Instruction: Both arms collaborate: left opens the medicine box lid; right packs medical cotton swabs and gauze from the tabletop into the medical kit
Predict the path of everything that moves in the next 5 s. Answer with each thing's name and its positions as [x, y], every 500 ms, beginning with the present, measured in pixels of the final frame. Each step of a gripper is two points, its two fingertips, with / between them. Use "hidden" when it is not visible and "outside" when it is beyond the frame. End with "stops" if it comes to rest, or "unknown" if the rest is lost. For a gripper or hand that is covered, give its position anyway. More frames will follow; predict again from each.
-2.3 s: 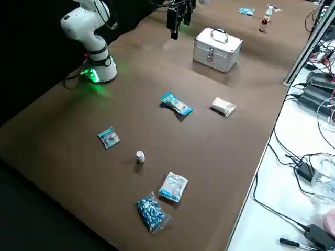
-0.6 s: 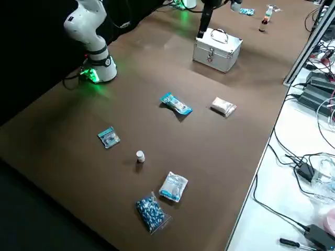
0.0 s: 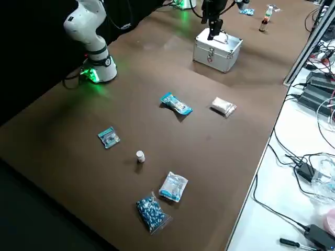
left gripper: [210, 40]/[216, 35] [213, 42]/[221, 38] [217, 44]/[224, 40] [216, 47]/[223, 44] [213, 51]/[221, 49] [210, 53]/[218, 54] [208, 55]/[216, 57] [209, 55]/[215, 57] stops
right gripper: [203, 24]/[206, 21] [200, 27]/[205, 24] [201, 30]/[206, 26] [205, 32]/[211, 27] [211, 32]/[217, 27] [215, 33]/[220, 28] [218, 33]/[222, 28] [218, 33]/[222, 28] [219, 32]/[222, 29] [219, 32]/[222, 29] [221, 29]/[223, 27]

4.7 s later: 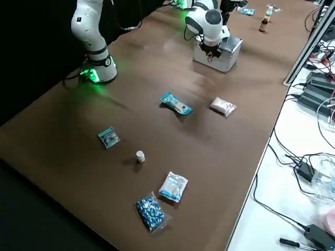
silver medicine box with hinged lid: [218, 50] [218, 48] [218, 47] [219, 43] [220, 41] stops
left gripper: [210, 57]/[213, 58] [210, 57]/[212, 58] [209, 57]/[212, 58] [209, 58]/[212, 58] [209, 58]/[212, 58] [210, 56]/[213, 56] [211, 53]/[214, 53] [212, 50]/[215, 50] [209, 54]/[212, 53] [206, 60]/[209, 58] [203, 66]/[206, 64]
right gripper: [219, 31]/[221, 29] [222, 27]/[224, 25] [224, 23]/[226, 21] [227, 17]/[229, 15] [229, 14]/[231, 12] [230, 13]/[232, 11] outside outside outside outside outside

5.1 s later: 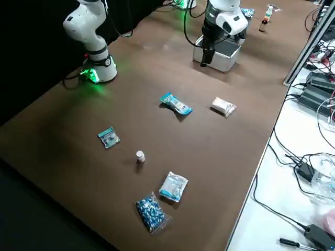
blue cotton swab packet: [176, 104] [176, 104] [176, 104] [176, 104] [176, 104] [182, 97] [200, 76] [210, 65] hidden hidden hidden
left gripper: [203, 66]/[205, 64] [192, 81]/[197, 77] [182, 96]/[189, 89] [175, 106]/[183, 98] [173, 106]/[179, 101] [178, 99]/[182, 95] [196, 77]/[200, 73] [208, 62]/[213, 58] [213, 56]/[218, 50] [217, 50]/[224, 43] [219, 63]/[226, 56]

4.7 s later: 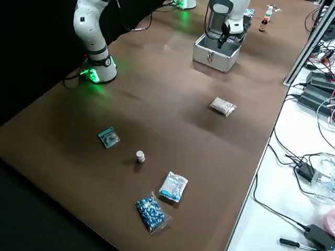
white gauze packet: [224, 107] [224, 107] [224, 107] [224, 106] [226, 100] [228, 94] [229, 70] [230, 42] hidden hidden hidden
left gripper: [219, 48]/[226, 41] [219, 71]/[226, 63] [218, 93]/[225, 85] [219, 110]/[225, 102] [221, 103]/[226, 97] [223, 96]/[227, 91] [225, 71]/[228, 67] [224, 43]/[229, 39] [221, 45]/[227, 38] [216, 44]/[223, 37] [206, 39]/[212, 33]

